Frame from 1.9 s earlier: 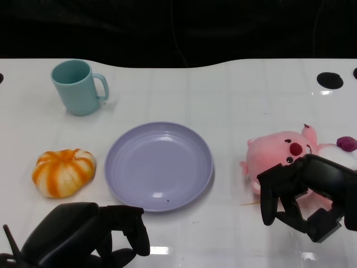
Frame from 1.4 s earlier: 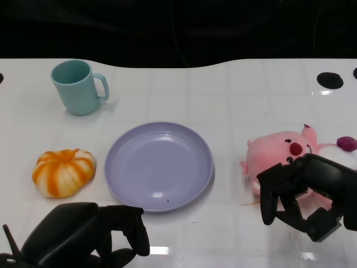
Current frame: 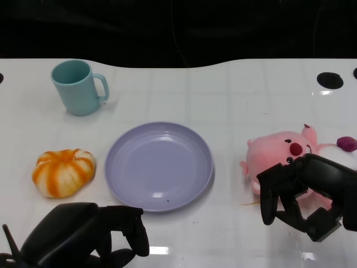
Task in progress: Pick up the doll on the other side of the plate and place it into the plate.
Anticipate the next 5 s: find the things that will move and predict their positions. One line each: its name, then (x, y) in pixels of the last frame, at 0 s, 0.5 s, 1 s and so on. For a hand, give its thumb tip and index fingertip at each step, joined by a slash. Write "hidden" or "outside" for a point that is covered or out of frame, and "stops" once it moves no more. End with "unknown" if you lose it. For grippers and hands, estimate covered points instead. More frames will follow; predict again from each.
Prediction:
pink plush doll: (307, 164) (307, 164) (307, 164) (307, 164) (307, 164) (307, 162) (306, 161) (306, 160) (301, 157) (296, 154) (291, 152)
right robot hand: (276, 213)/(268, 224) (274, 211)/(265, 221) (264, 203)/(238, 168) (274, 193)/(246, 127) (287, 182)/(259, 116) (284, 175)/(264, 121) (277, 170)/(266, 127) (270, 164)/(269, 134) (266, 164)/(261, 132) (261, 163)/(254, 130) (257, 162)/(247, 128)

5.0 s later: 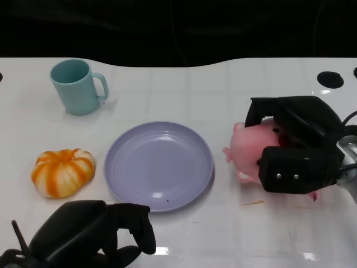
pink plush doll: (291, 152) (257, 136) (200, 119) (181, 134) (163, 148) (154, 149) (156, 149) (157, 154) stops
left robot hand: (141, 248)/(151, 253) (144, 252)/(154, 256) (149, 253)/(160, 258) (152, 253)/(163, 258) (155, 252)/(165, 257) (154, 251)/(165, 256) (153, 250)/(163, 255) (149, 249)/(159, 254) (145, 247)/(155, 252) (141, 247)/(152, 252) (138, 249)/(148, 254)
right robot hand: (257, 162)/(247, 128) (229, 148)/(219, 112) (178, 133)/(162, 95) (165, 150)/(139, 107) (154, 162)/(120, 111) (160, 159)/(124, 90) (189, 167)/(153, 89) (226, 183)/(197, 118) (253, 202)/(230, 173) (270, 210)/(255, 210) (276, 212)/(267, 221)

